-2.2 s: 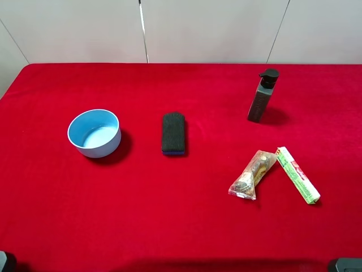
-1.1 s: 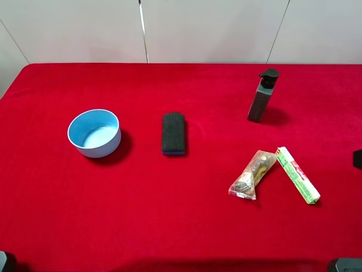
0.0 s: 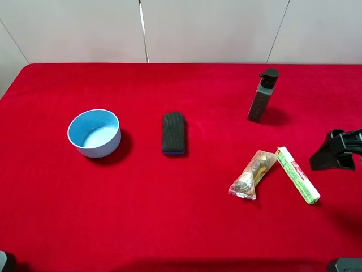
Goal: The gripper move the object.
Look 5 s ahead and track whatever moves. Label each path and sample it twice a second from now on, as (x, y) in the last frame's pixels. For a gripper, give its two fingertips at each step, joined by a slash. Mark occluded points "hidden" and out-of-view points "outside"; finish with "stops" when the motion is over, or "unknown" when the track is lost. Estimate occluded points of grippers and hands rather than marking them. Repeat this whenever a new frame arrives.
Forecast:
green and white toothpaste box: (298, 175) (298, 175) (298, 175) (298, 175) (298, 175) (299, 175) (300, 175) (300, 171) (306, 163) (323, 158) (317, 153)
black robot gripper: (312, 169)/(361, 163) (304, 168)/(351, 164) (291, 174)/(333, 166) (285, 178)/(326, 171) (284, 181)/(321, 174) (290, 180)/(314, 175) (296, 179)/(308, 175) (297, 176)/(309, 171) (302, 167)/(315, 163) (318, 162)/(332, 157) (313, 157)/(328, 152)

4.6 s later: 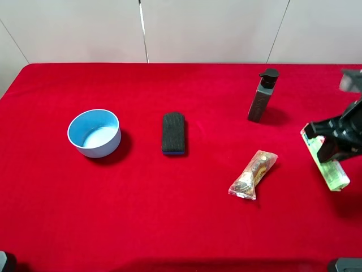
green and white toothpaste box: (325, 157) (316, 152) (290, 142) (274, 134) (239, 112) (219, 105) (201, 100) (198, 109) (197, 117) stops
black robot gripper: (320, 161)/(334, 156) (312, 156)/(327, 151) (284, 143)/(299, 139) (269, 135)/(283, 130) (236, 115)/(249, 111) (216, 107)/(227, 104) (199, 102)/(208, 99) (196, 111)/(205, 107) (195, 118)/(203, 115) (192, 120)/(206, 116) (187, 121)/(211, 115)

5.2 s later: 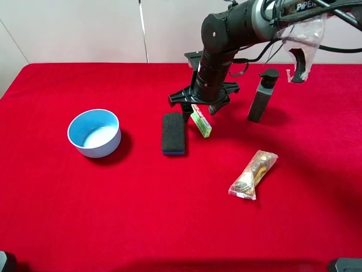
black robot gripper: (186, 122)/(212, 114) (188, 110)/(215, 104) (195, 103)/(228, 95) (205, 95)/(244, 82) (223, 90)/(267, 73) (261, 103)/(309, 82) (306, 107)/(358, 85) outside outside outside outside

